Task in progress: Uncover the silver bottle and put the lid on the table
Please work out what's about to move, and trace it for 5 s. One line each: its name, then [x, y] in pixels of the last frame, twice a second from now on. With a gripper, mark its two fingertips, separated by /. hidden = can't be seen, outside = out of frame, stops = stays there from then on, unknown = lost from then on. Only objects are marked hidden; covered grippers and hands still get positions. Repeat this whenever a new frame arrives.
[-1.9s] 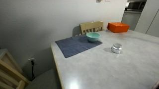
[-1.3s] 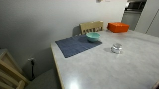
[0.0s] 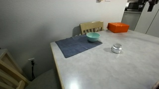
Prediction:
gripper: [149, 11]/[140, 11] [146, 12]/[138, 13] [134, 23]/[126, 24] [134, 24]/[126, 26] [130, 32]/[123, 35] [127, 40]/[120, 43] [125, 41]/[118, 45] [123, 43]/[117, 46] [122, 43]/[116, 46] [122, 43]/[116, 46] [121, 44]/[114, 47]

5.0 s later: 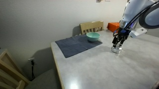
silver lid: [118, 45] [117, 45] [117, 45] [119, 44] [121, 38] [128, 32] [131, 34] [126, 38] [121, 41] [117, 42] [115, 42]
gripper: [121, 44]/[114, 47] [118, 44]/[114, 47] [118, 44]/[114, 46] [120, 42]/[115, 45] [122, 36]/[117, 39] [131, 30]/[125, 31] [133, 33]/[128, 35] [128, 38]/[123, 39] [123, 40]/[117, 41] [120, 41]/[114, 42] [118, 41]/[112, 42]

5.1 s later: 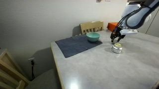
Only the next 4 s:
gripper: [118, 41]/[112, 42] [117, 42]/[112, 43] [117, 42]/[112, 42] [117, 42]/[111, 43] [117, 42]/[111, 43] [118, 42]/[111, 43] [118, 42]/[111, 43] [118, 42]/[111, 43] [121, 40]/[113, 43]

